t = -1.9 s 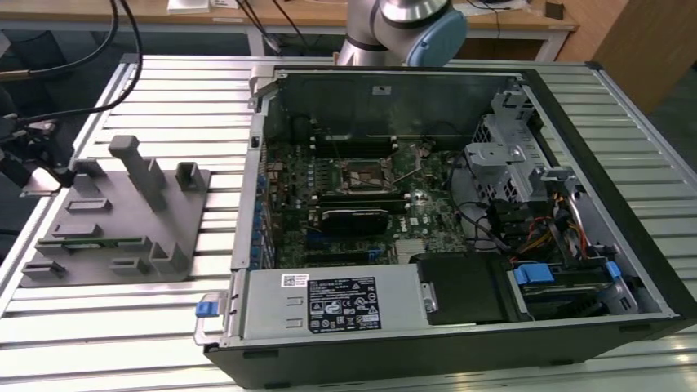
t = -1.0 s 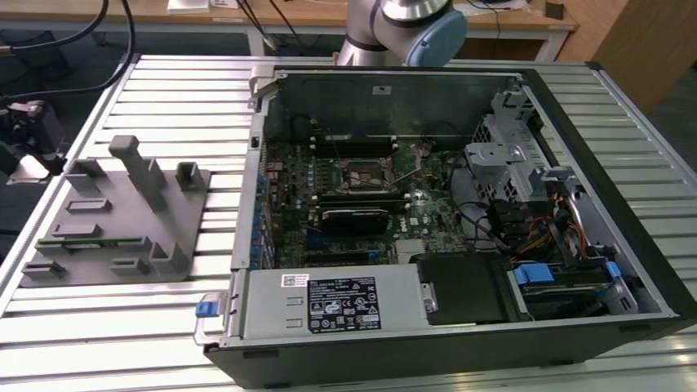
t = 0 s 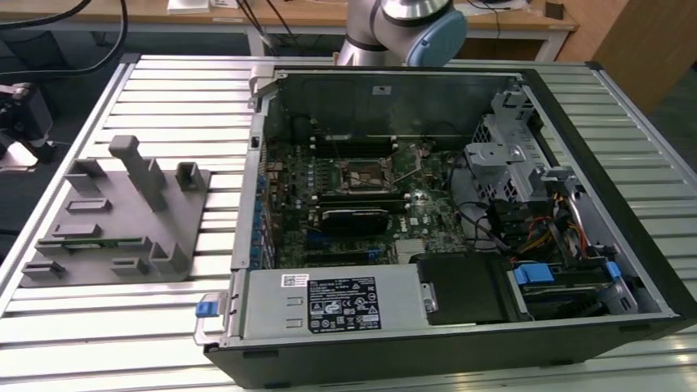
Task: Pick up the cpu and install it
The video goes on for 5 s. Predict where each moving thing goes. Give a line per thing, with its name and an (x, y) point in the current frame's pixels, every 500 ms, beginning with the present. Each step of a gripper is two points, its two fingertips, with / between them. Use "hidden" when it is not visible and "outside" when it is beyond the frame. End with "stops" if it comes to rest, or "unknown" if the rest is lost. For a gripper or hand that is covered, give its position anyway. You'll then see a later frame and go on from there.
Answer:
silver square CPU: (15, 157) (10, 152) (6, 147) (4, 140) (1, 133) hidden hidden hidden hidden hidden hidden
gripper: (62, 168)/(26, 170) (58, 163)/(21, 165) (53, 158)/(16, 159) (48, 152)/(10, 153) (41, 144)/(3, 146) (36, 138)/outside (30, 132)/outside (29, 130)/outside (34, 130)/outside (47, 130)/(7, 131) (62, 129)/(22, 131)

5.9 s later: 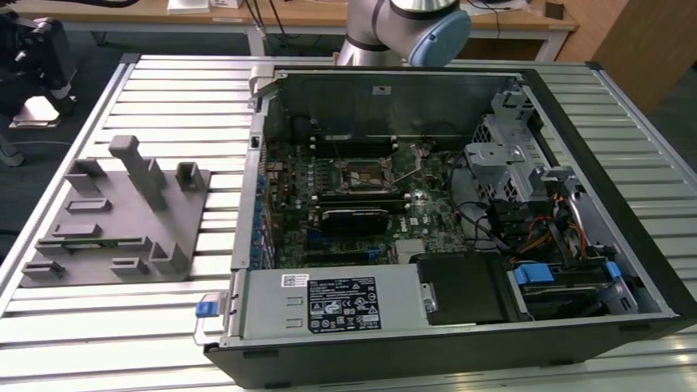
silver square CPU: (35, 111) (44, 111) (54, 111) (63, 111) (73, 111) (82, 111) (92, 111) (102, 111) (111, 111) (121, 111) (131, 111)
gripper: (83, 129)/(43, 130) (92, 128)/(53, 130) (101, 128)/(62, 129) (109, 128)/(70, 129) (118, 128)/(79, 129) (126, 128)/(87, 129) (135, 127)/(96, 129) (144, 127)/(105, 129) (152, 127)/(113, 129) (160, 127)/(122, 128) (169, 127)/(131, 128)

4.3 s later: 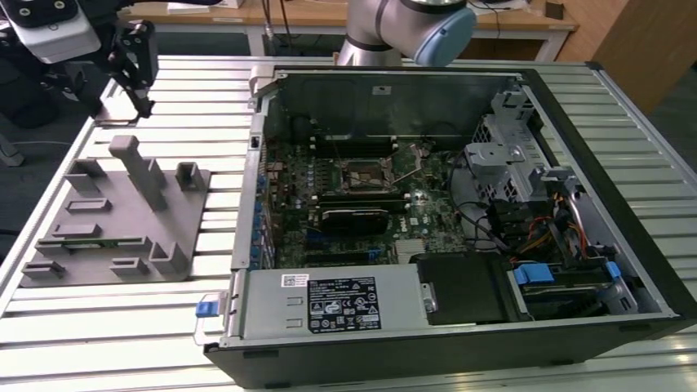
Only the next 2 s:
silver square CPU: (117, 111) (127, 111) (137, 111) (148, 110) (158, 110)
gripper: (157, 127)/(118, 128) (166, 127)/(127, 128) (175, 127)/(137, 128) (184, 126)/(146, 128) (194, 126)/(156, 128)

